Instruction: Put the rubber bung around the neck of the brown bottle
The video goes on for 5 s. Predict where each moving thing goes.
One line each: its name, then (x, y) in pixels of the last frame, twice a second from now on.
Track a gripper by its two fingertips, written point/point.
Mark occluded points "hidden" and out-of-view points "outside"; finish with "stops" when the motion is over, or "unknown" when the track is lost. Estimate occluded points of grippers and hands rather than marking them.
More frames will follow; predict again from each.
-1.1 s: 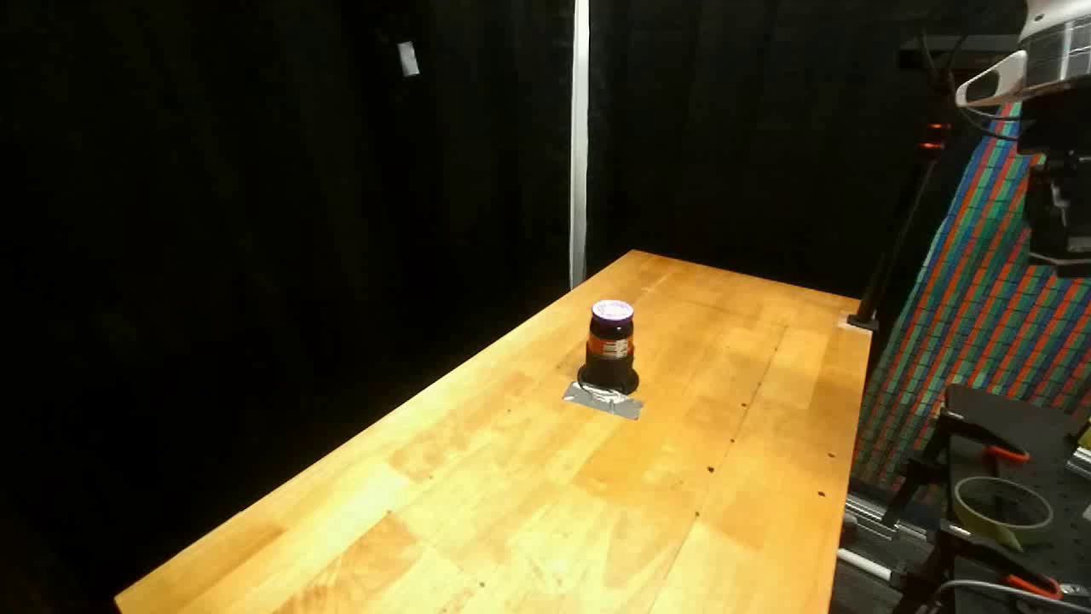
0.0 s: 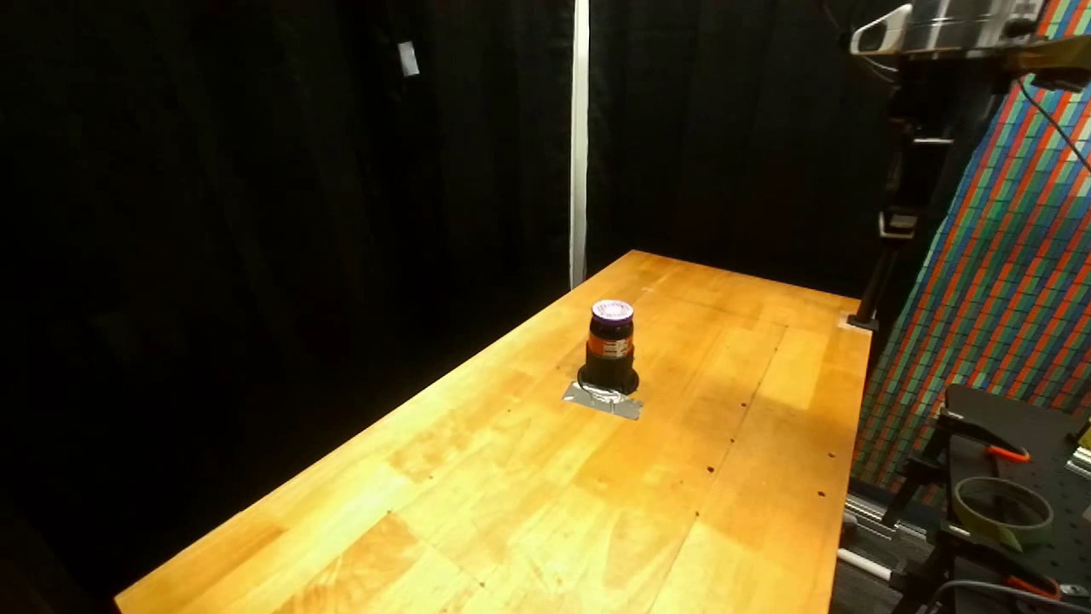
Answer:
thin white rubber band: (897, 235) (759, 247) (622, 259) (592, 289) (597, 309) (609, 317) (621, 323) stops
gripper: (890, 224)/(893, 247) (726, 211)/(706, 237) (626, 242)/(599, 263) (604, 282)/(575, 302) (616, 305)/(588, 325) (624, 311)/(596, 331) (645, 313)/(617, 333) (656, 328)/(627, 345) (641, 333)/(612, 351) (636, 330)/(608, 348) (640, 334)/(620, 349)

